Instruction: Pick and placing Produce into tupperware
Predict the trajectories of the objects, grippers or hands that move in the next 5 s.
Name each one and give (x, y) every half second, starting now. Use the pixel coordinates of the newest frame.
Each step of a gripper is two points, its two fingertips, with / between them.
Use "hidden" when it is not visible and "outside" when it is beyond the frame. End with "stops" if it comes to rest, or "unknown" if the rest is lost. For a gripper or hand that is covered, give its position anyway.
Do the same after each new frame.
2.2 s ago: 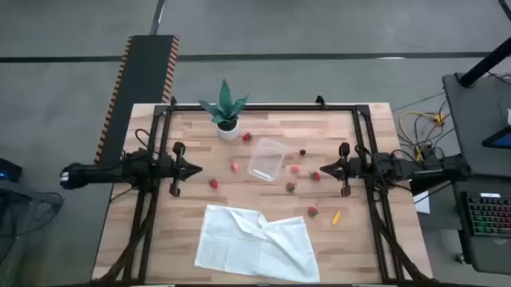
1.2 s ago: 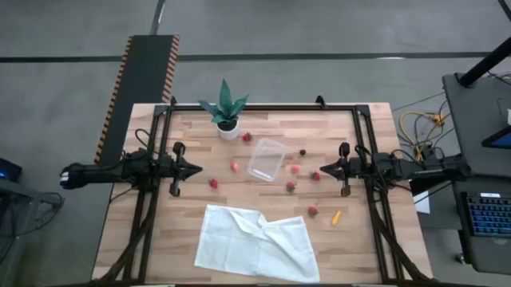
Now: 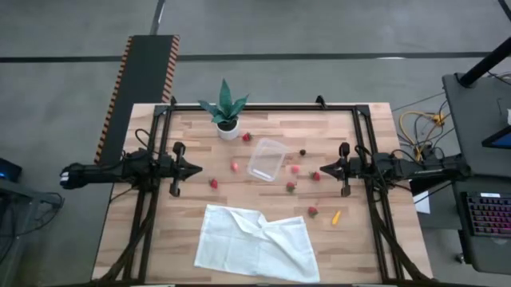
robot's right gripper: (320, 168)/(320, 168) (320, 169)/(320, 168) (320, 169)/(320, 169) (320, 169)/(320, 169) (322, 164)/(322, 164) (328, 144)/(328, 143) (320, 144)/(321, 143) (313, 152)/(317, 143) (311, 153)/(316, 146) (308, 158)/(312, 151) (308, 157)/(312, 150)

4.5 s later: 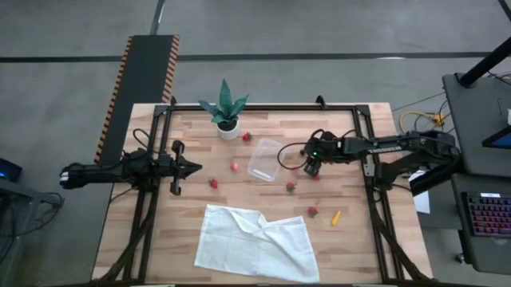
dark cherry: (303, 152) (303, 152) (303, 152) (303, 152) (303, 152) (302, 151) (298, 147) (285, 147) (268, 151) (264, 153) (263, 154)
robot's right gripper: (308, 158)/(312, 151) (308, 157)/(312, 150) (308, 158)/(312, 151) (308, 156)/(310, 152) (309, 154)/(309, 154) (309, 153)/(309, 153) (306, 149)/(306, 149) (289, 147)/(289, 147) (274, 152)/(274, 152) stops

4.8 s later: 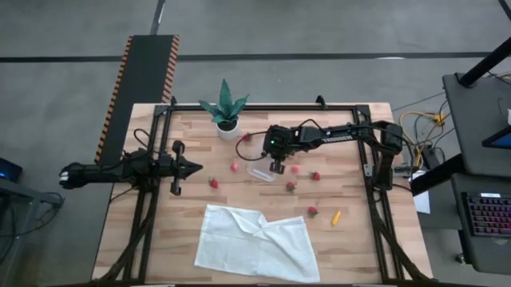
robot's left gripper: (203, 169)/(203, 169) (203, 169)/(203, 169) (203, 169)/(203, 169) (203, 169)/(203, 169) (203, 169)/(203, 169) (203, 169)/(203, 169) (201, 167)/(201, 167) (206, 169)/(206, 177) (204, 172)/(204, 179) (207, 176)/(209, 182) (207, 173)/(210, 179)
robot's right gripper: (271, 154)/(271, 154) (271, 155)/(271, 155) (271, 157)/(271, 154) (278, 147)/(279, 143) (305, 156)/(305, 152) (311, 164)/(311, 160) stops

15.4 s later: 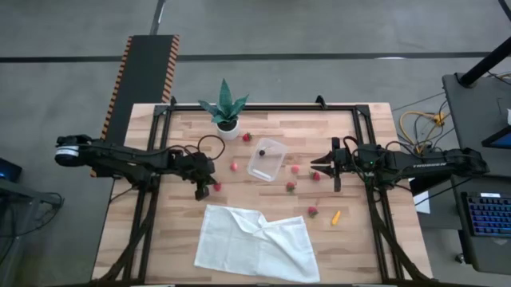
robot's left gripper: (216, 183)/(216, 183) (217, 181)/(217, 181) (214, 179)/(214, 179) (215, 176)/(218, 178) (207, 177)/(212, 179) (210, 178)/(215, 179) (213, 180)/(217, 181) (214, 181)/(216, 182) (215, 183)/(215, 183) (217, 181)/(217, 181) (224, 173)/(224, 173)

